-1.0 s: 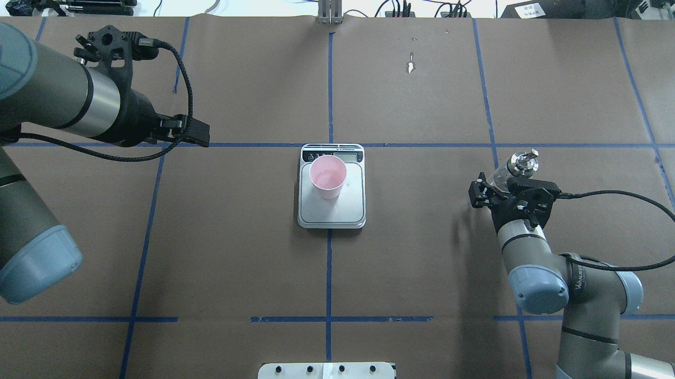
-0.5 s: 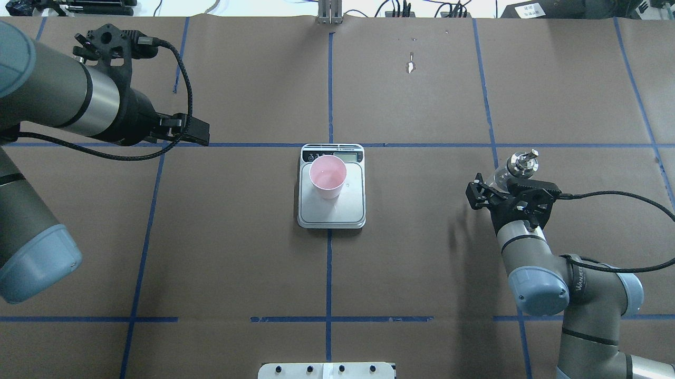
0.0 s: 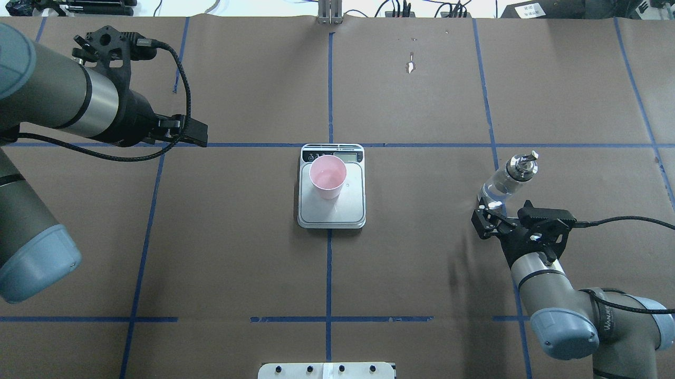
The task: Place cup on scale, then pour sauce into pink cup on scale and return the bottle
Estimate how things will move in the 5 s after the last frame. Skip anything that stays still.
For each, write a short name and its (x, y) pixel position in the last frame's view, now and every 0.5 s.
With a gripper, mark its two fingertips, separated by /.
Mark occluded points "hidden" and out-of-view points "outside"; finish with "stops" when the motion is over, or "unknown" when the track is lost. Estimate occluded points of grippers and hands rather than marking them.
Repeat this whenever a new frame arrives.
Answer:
robot's left gripper: (157, 138)/(204, 141) (156, 138)/(203, 142) (155, 139)/(202, 143) (134, 113)/(180, 122) (75, 68)/(119, 83) outside outside outside outside outside outside
robot's right gripper: (484, 200)/(525, 203) (494, 217)/(536, 219) (518, 242)/(561, 235) (564, 245)/(603, 232) (642, 200)/outside outside outside outside outside outside outside

